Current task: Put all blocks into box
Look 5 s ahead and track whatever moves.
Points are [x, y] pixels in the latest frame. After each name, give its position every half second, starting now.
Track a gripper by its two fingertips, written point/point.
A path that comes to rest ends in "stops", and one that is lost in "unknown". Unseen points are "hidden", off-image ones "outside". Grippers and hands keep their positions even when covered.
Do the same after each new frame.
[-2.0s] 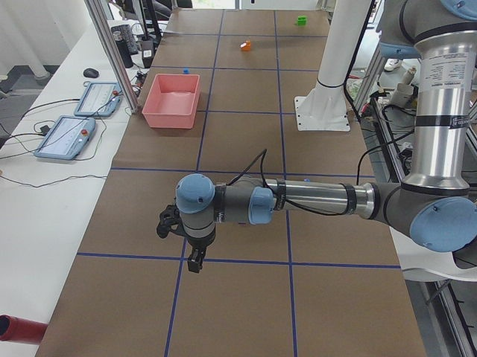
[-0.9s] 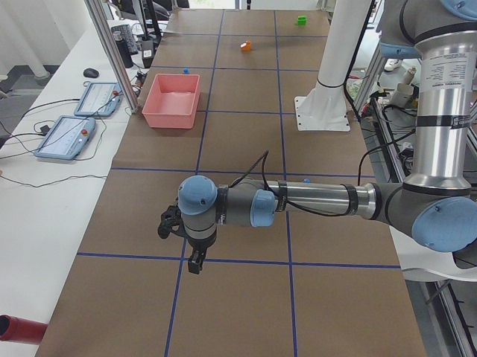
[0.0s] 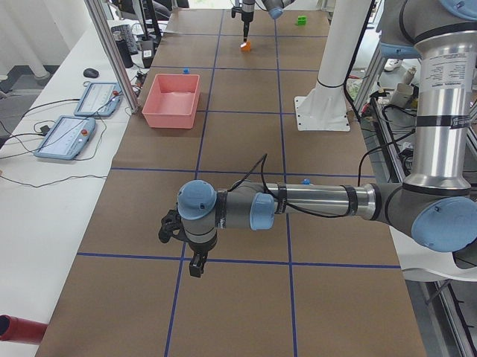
orange block: [245, 46] [245, 46] [245, 46] [233, 48] [216, 51] [200, 57] [187, 67] [174, 77] [174, 85] [176, 92] [177, 95]
robot's left gripper: [200, 271]/[210, 243] [201, 271]/[210, 244] [201, 271]/[210, 244] [201, 271]/[210, 244] [201, 271]/[210, 244] [201, 271]/[210, 244] [201, 269]/[211, 242] [201, 268]/[211, 241] [200, 265]/[210, 239] [194, 258]/[206, 233] [182, 234]/[195, 211]
robot's right gripper: [245, 41]/[246, 34] [245, 48]/[246, 41] [246, 48]/[247, 43] [244, 48]/[245, 45] [224, 50]/[225, 47] [194, 58]/[195, 55] [173, 65]/[174, 62] [172, 79]/[173, 76] [173, 84]/[175, 77] [170, 81]/[173, 71] [170, 71]/[173, 62]

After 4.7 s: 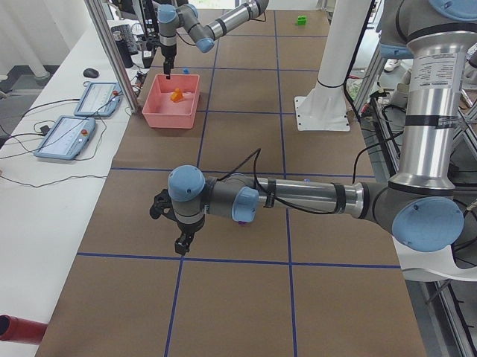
purple block: [242, 211] [242, 211] [242, 211] [242, 211] [242, 211] [242, 211] [242, 211] [241, 204] [239, 193] [229, 168] [215, 137]
robot's left gripper: [187, 249]/[199, 225] [188, 223]/[202, 203] [208, 211]/[223, 194] [222, 209]/[240, 197] [228, 213]/[247, 204] [232, 214]/[251, 205] [232, 213]/[251, 206] [236, 209]/[245, 206] [234, 195]/[241, 192] [224, 172]/[230, 167] [212, 139]/[214, 133]
robot's right gripper: [169, 78]/[172, 68] [174, 62]/[177, 53] [188, 44]/[189, 36] [209, 24]/[210, 16] [223, 13]/[222, 6] [224, 13]/[223, 5] [224, 13]/[224, 6] [224, 13]/[224, 6] [224, 13]/[223, 6] [219, 17]/[219, 9] [209, 21]/[209, 13]

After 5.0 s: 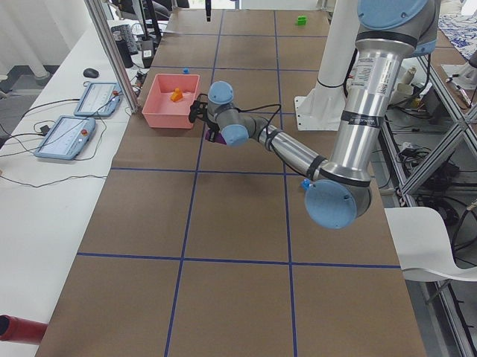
purple block: [215, 137] [195, 111] [180, 98] [181, 112] hidden hidden hidden hidden hidden hidden hidden
robot's left gripper: [212, 139]/[214, 133] [191, 103]/[192, 97] [175, 97]/[175, 92] [177, 102]/[177, 97] [176, 103]/[178, 90] [173, 117]/[178, 103] [174, 119]/[179, 104] stops
robot's right gripper: [209, 21]/[209, 13] [201, 26]/[201, 19] [201, 30]/[201, 23] [198, 41]/[198, 33] [192, 54]/[193, 46] [187, 65]/[188, 56] [185, 74]/[187, 66] [187, 75]/[187, 71] [178, 63]/[179, 60] [167, 58]/[169, 55] [167, 68]/[170, 65]

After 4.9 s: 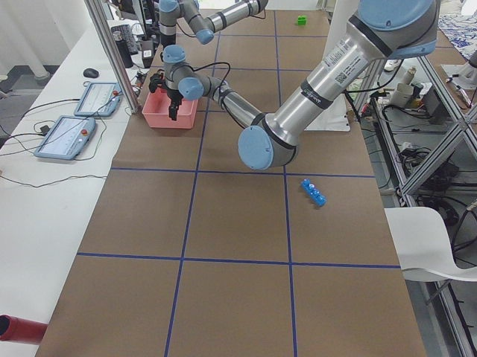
long blue block: [313, 193] [313, 193] [313, 193] [313, 193] [313, 193] [313, 193] [313, 193] [313, 193] [314, 187] [315, 176] [298, 152]
robot's left gripper: [175, 120]/[180, 106] [177, 121]/[181, 107] [188, 129]/[192, 114] [210, 152]/[216, 136] [237, 159]/[245, 144] [267, 169]/[277, 156] [289, 180]/[301, 169] [301, 190]/[313, 180] [304, 193]/[314, 185] [307, 182]/[311, 178] [294, 155]/[297, 149]
robot's right gripper: [167, 67]/[169, 64] [166, 68]/[171, 61] [165, 62]/[171, 53] [180, 46]/[185, 37] [206, 32]/[208, 23] [226, 23]/[227, 14] [241, 17]/[241, 8] [246, 15]/[246, 6] [251, 13]/[250, 4] [251, 12]/[251, 3] [255, 4]/outside

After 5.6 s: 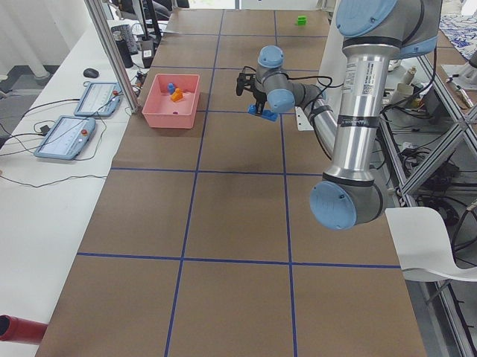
long blue block: [262, 113] [231, 97] [200, 81] [173, 69] [173, 86] [174, 104] [174, 111] stops
robot's left gripper: [258, 117]/[259, 110] [222, 93]/[222, 86] [189, 71]/[189, 65] [168, 71]/[167, 66] [161, 82]/[160, 76] [172, 88]/[174, 76] [186, 102]/[194, 89] [196, 150]/[208, 135] [197, 186]/[213, 170] stops
robot's right gripper: outside [262, 4]/outside [268, 7]/outside [273, 8]/[272, 2] [275, 12]/[274, 5] [281, 12]/[280, 6] [292, 14]/[291, 7] [299, 16]/[297, 9] [302, 16]/[300, 10] [302, 17]/[300, 12] [300, 19]/[298, 14]

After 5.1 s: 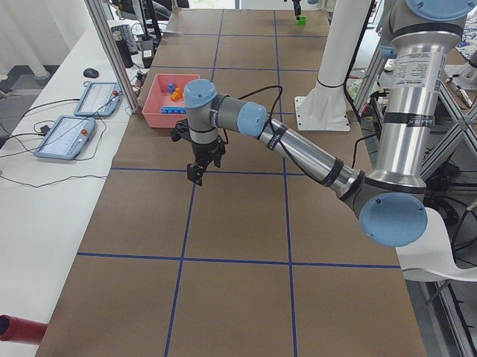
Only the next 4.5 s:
green block: [301, 20] [301, 20] [301, 20] [299, 20] [292, 19] [273, 12] [245, 1] [224, 2] [205, 18] [186, 37]
robot's left gripper: [200, 185]/[217, 168] [200, 182]/[217, 166] [200, 182]/[217, 165] [202, 183]/[219, 166] [205, 189]/[221, 171] [211, 205]/[221, 184] [214, 214]/[223, 192] [212, 242]/[221, 217] [208, 256]/[216, 229] [203, 250]/[211, 223]
robot's right gripper: [299, 19]/[297, 15] [300, 20]/[299, 16] [302, 20]/[300, 17] [302, 20]/[301, 18] [295, 19]/[294, 17] [274, 12]/[273, 10] outside outside [206, 15]/[206, 12] [184, 36]/[185, 33]

